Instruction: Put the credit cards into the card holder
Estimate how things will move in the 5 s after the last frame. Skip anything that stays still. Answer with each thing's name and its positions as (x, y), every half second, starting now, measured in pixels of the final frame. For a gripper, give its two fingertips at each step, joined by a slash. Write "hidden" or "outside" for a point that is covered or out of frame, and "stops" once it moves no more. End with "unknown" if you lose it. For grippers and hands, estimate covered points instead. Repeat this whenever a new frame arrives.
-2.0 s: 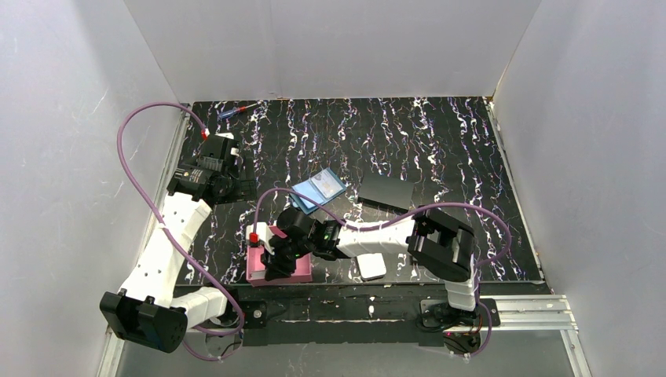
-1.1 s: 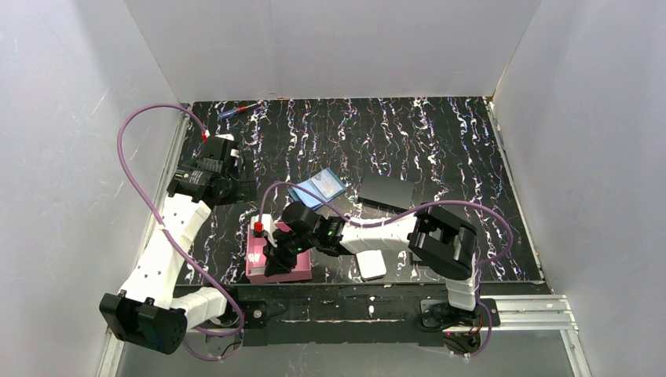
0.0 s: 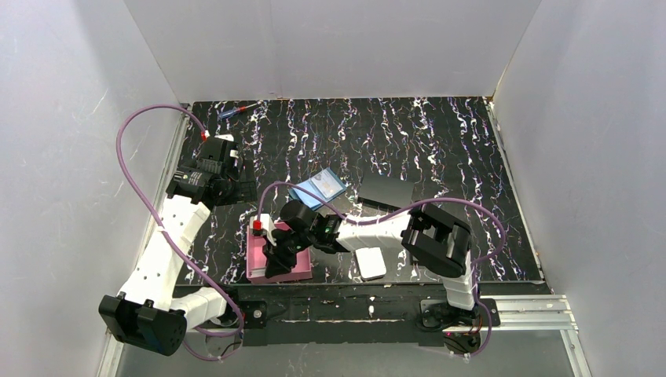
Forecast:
robot's left gripper: (215, 197)/(248, 195) (216, 198)/(249, 196) (216, 198)/(250, 196) (219, 204)/(252, 201) (231, 229)/(259, 216) (236, 251)/(255, 232) (245, 265)/(253, 252) (260, 269)/(265, 255) (261, 268)/(265, 257) (257, 267)/(260, 260) (258, 270)/(259, 267)

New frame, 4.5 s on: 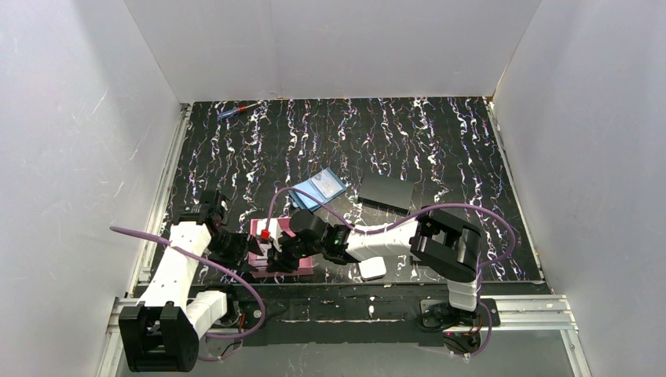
silver-white credit card: (266, 258) (268, 257) (269, 256) (270, 254) (271, 250) (273, 247) (270, 220) (282, 190) (291, 162) (298, 151) (303, 168)
robot's left gripper: (258, 268)/(262, 258) (257, 270)/(260, 262) (258, 268)/(258, 268) (257, 264)/(257, 264) (256, 250)/(256, 250) (255, 237)/(255, 237) (258, 224)/(258, 224) (259, 182)/(277, 162) (293, 158)/(299, 148) (299, 150)/(299, 150) (305, 187)/(305, 187)
robot's right gripper: (267, 269)/(268, 262) (267, 269)/(268, 262) (267, 269)/(268, 262) (275, 276)/(277, 259) (273, 264)/(278, 241) (271, 257)/(276, 238) (268, 229)/(268, 229) (290, 187)/(290, 187) (304, 134)/(304, 134) (309, 139)/(312, 142) (327, 181)/(332, 181)

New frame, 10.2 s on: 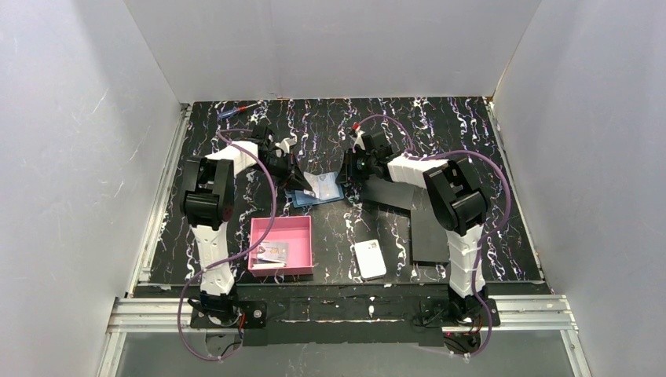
robot's left gripper: (312, 189)/(312, 189) (311, 194)/(311, 194) (311, 195)/(311, 195) (312, 196)/(312, 196) (315, 189)/(315, 189) (313, 191)/(318, 187) (310, 190)/(326, 181) (312, 189)/(332, 184) (308, 189)/(324, 183) (307, 190)/(315, 185) (304, 188)/(308, 185)

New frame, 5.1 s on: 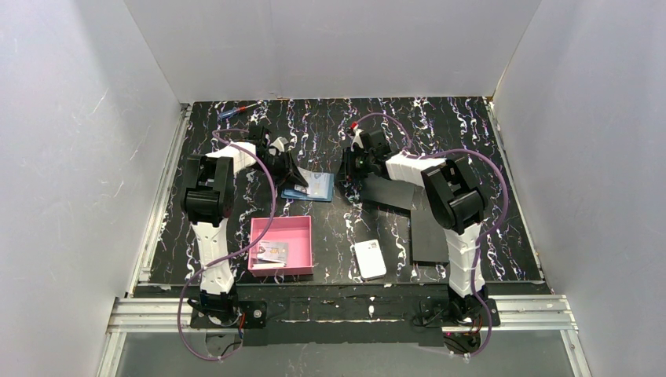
robot's right gripper: (335, 180)/(339, 180) (332, 180)/(339, 180) (332, 185)/(336, 185) (323, 185)/(327, 184) (318, 186)/(321, 186) (323, 184)/(325, 184) stops

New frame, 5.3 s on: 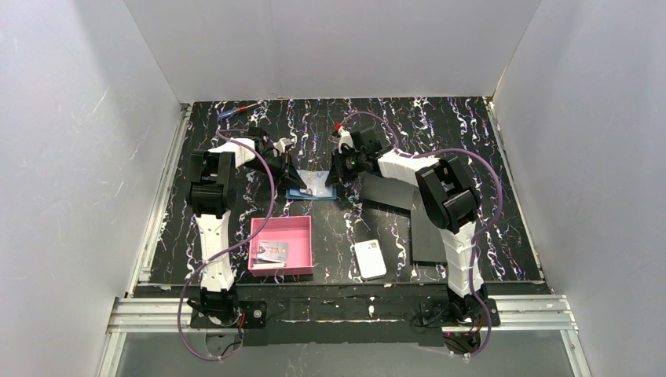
robot's left gripper: (307, 188)/(307, 188) (312, 191)/(314, 190) (306, 190)/(321, 185) (312, 190)/(325, 188) (310, 183)/(328, 185) (314, 179)/(331, 180) (314, 177)/(332, 178) (267, 145)/(291, 143) (214, 169)/(244, 157) (211, 179)/(241, 165) (212, 181)/(242, 167)
robot's right gripper: (326, 184)/(327, 184) (326, 183)/(328, 183) (334, 184)/(340, 184) (332, 183)/(335, 183) (334, 181)/(337, 181) (332, 179)/(335, 179) (332, 174)/(339, 174) (332, 166)/(349, 160) (267, 243)/(276, 226) (263, 257)/(269, 243) (262, 256)/(269, 240)

